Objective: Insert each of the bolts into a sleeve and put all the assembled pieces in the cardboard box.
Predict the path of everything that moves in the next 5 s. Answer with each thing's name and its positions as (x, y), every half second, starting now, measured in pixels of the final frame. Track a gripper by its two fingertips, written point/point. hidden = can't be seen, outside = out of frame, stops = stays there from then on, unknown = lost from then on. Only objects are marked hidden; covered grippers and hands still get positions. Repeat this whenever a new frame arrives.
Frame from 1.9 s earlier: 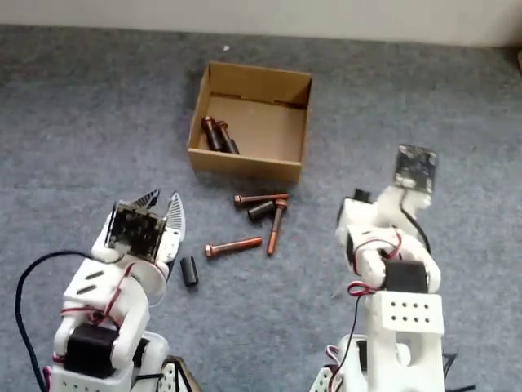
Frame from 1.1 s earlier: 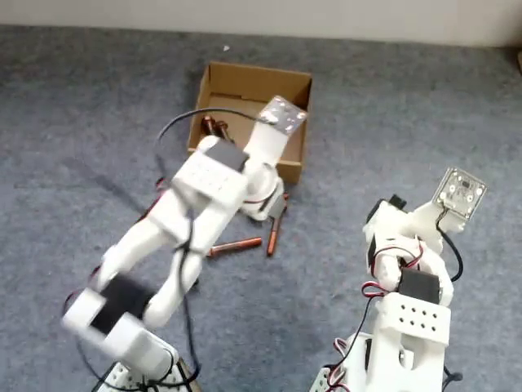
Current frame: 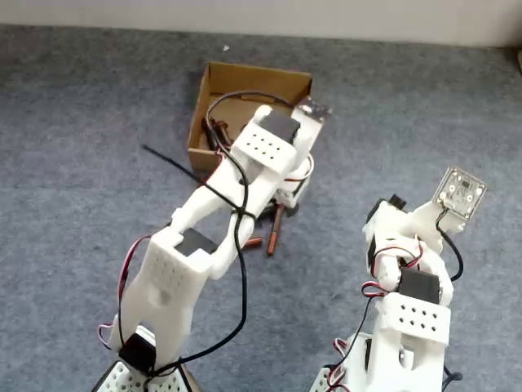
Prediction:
copper bolt: (277, 226) (277, 226) (277, 226) (270, 219) (263, 212) (250, 201) (215, 193) (203, 201) (208, 200) (205, 200) (217, 209)
black sleeve: (393, 207) (393, 207) (393, 207) (384, 207) (375, 208) (357, 208) (296, 215) (242, 235) (221, 239) (220, 235) (225, 232)
left gripper: (270, 200)/(292, 211) (272, 220)/(295, 243) (270, 212)/(294, 227) (265, 203)/(285, 215) (261, 195)/(277, 203) (247, 187)/(261, 191) (207, 187)/(223, 189) (192, 192)/(211, 192) (195, 189)/(216, 190) (187, 187)/(211, 189) (201, 194)/(224, 197)
right gripper: (383, 203)/(399, 212) (383, 203)/(399, 212) (383, 203)/(399, 212) (374, 204)/(390, 213) (365, 205)/(381, 214) (347, 206)/(364, 213) (287, 216)/(304, 214) (234, 238)/(249, 226) (211, 246)/(226, 224) (209, 245)/(226, 222) (217, 241)/(231, 216)

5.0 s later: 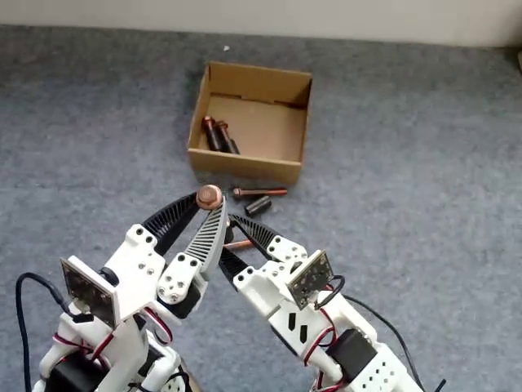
copper bolt: (217, 209) (214, 207) (215, 205) (228, 208) (241, 211) (237, 169) (227, 113) (233, 119) hidden hidden (261, 134)
black sleeve: (225, 232) (225, 232) (225, 232) (234, 226) (243, 220) (238, 175) (227, 118) (234, 123) hidden hidden (263, 143)
left gripper: (201, 194)/(224, 197) (197, 194)/(221, 194) (197, 193)/(220, 194) (178, 188)/(208, 191) (159, 184)/(196, 187) (142, 179)/(166, 181) (128, 175)/(132, 175) stops
right gripper: (217, 241)/(231, 216) (217, 241)/(231, 216) (217, 240)/(231, 215) (225, 231)/(242, 211) (233, 221)/(253, 208) (226, 174)/(249, 164) (214, 118)/(238, 110) (225, 123)/(247, 117) (239, 131)/(266, 127) (259, 178)/(281, 173) (252, 198)/(274, 196)

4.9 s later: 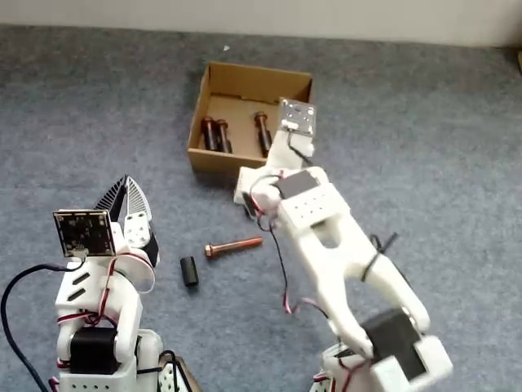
copper bolt: (263, 134) (252, 136) (240, 138) stops
copper bolt: (233, 247) (233, 247) (233, 247) (233, 247) (233, 247) (233, 247) (233, 247) (233, 247) (233, 247) (220, 213) (196, 210)
black sleeve: (265, 143) (253, 145) (241, 146) (241, 146) (241, 146) (241, 146) hidden hidden (241, 146) stops
left gripper: (125, 175)/(129, 176) (125, 175)/(129, 176) (125, 175)/(129, 176) (125, 174)/(129, 175) (117, 179)/(123, 180) (157, 189)/(171, 190) (186, 205)/(201, 212) (208, 225)/(223, 242) (220, 243)/(225, 256) (205, 210)/(209, 221) (180, 204)/(180, 216)
right gripper: (252, 197)/(275, 195) (252, 205)/(272, 200) (253, 212)/(269, 206) (259, 212)/(275, 206) (280, 210)/(295, 209) (312, 217)/(327, 218) (314, 215)/(330, 217) stops

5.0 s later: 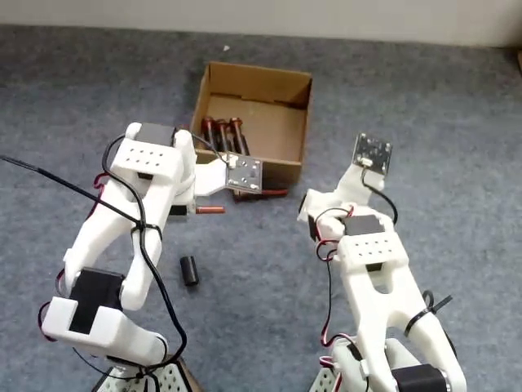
copper bolt: (196, 210) (196, 222) (196, 235) (197, 243) (197, 243) (199, 236) (202, 225) (202, 225) (204, 222) stops
left gripper: (180, 204)/(180, 216) (175, 204)/(176, 218) (170, 204)/(171, 221) (162, 217)/(170, 235) (161, 237)/(175, 252) (166, 227)/(179, 240) (167, 199)/(182, 207) (178, 208)/(200, 216) (181, 207)/(206, 215) (183, 206)/(213, 213) (185, 204)/(212, 209)

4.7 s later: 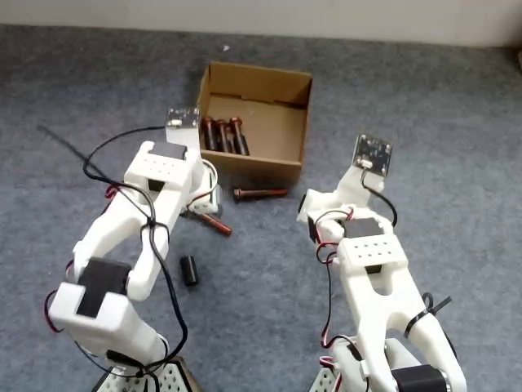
copper bolt: (206, 219) (202, 219) (198, 218) (196, 219) (195, 220) (190, 210) (185, 197) (179, 184) (193, 190) (207, 196) (216, 200)
black sleeve: hidden hidden hidden hidden hidden hidden hidden (277, 219) (256, 233) (235, 247) (224, 249)
left gripper: (184, 206)/(215, 212) (185, 203)/(210, 207) (186, 200)/(204, 202) (189, 199)/(203, 201) (192, 199)/(205, 202) (186, 193)/(200, 195) (179, 186)/(193, 188) (171, 179)/(187, 180) (184, 184)/(201, 185) (198, 189)/(216, 191) (206, 192)/(225, 195)
right gripper: (316, 214)/(331, 216) (316, 214)/(331, 216) (316, 214)/(331, 216) (316, 214)/(331, 216) (316, 214)/(331, 216) (302, 216)/(319, 216) (284, 219)/(303, 216) (267, 221)/(287, 216) (246, 237)/(264, 226) (226, 253)/(241, 237) (215, 257)/(230, 237)

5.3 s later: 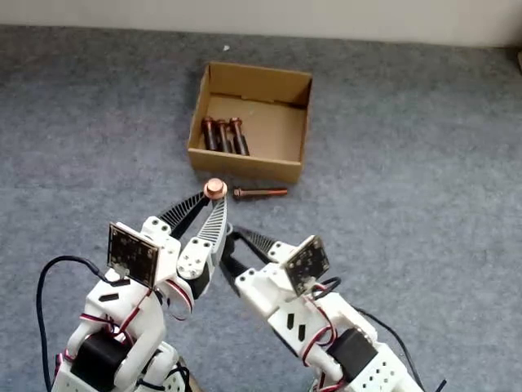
copper bolt: (216, 200) (212, 196) (228, 205) (229, 213) (230, 222) (237, 203) (249, 166) (260, 129) (266, 128) (269, 137) (272, 142)
black sleeve: (227, 240) (230, 232) (230, 232) (230, 232) (230, 233) (237, 210) (249, 172) (260, 134) (265, 134) (268, 144) (270, 149)
left gripper: (206, 193)/(226, 195) (201, 189)/(220, 191) (217, 197)/(237, 201) (208, 197)/(235, 204) (199, 197)/(234, 207) (183, 195)/(222, 203) (163, 193)/(202, 194) (143, 190)/(182, 185) (127, 189)/(164, 180) (111, 188)/(148, 176) (101, 187)/(138, 173)
right gripper: (218, 248)/(235, 229) (220, 243)/(239, 222) (221, 243)/(239, 221) (221, 243)/(239, 221) (221, 243)/(239, 221) (228, 219)/(246, 201) (239, 178)/(258, 166) (251, 137)/(269, 132) (241, 159)/(259, 154) (225, 197)/(244, 189) (198, 262)/(216, 249)

